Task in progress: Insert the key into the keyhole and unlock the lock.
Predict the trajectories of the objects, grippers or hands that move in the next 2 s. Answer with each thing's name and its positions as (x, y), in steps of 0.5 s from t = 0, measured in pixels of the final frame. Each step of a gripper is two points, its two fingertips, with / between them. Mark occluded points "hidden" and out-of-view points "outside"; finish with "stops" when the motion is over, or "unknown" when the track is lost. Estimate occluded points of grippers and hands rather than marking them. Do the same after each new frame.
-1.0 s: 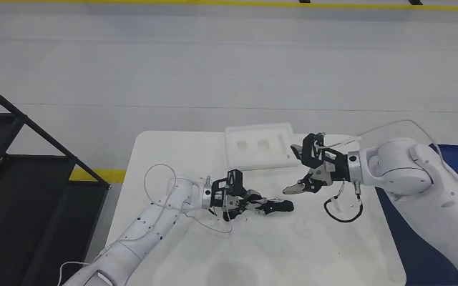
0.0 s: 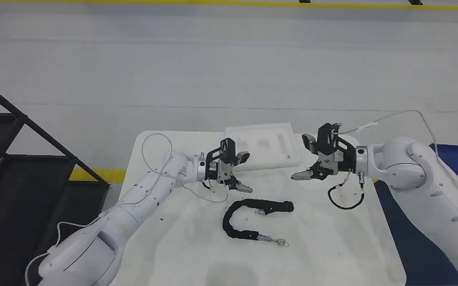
robot's left gripper: (248, 154)/(252, 192) (239, 106)/(246, 142) (235, 85)/(242, 123) (228, 85)/(235, 123) unknown
robot's right gripper: (292, 180)/(299, 141) (292, 154)/(299, 116) (295, 133)/(302, 95) (300, 132)/(305, 93) unknown

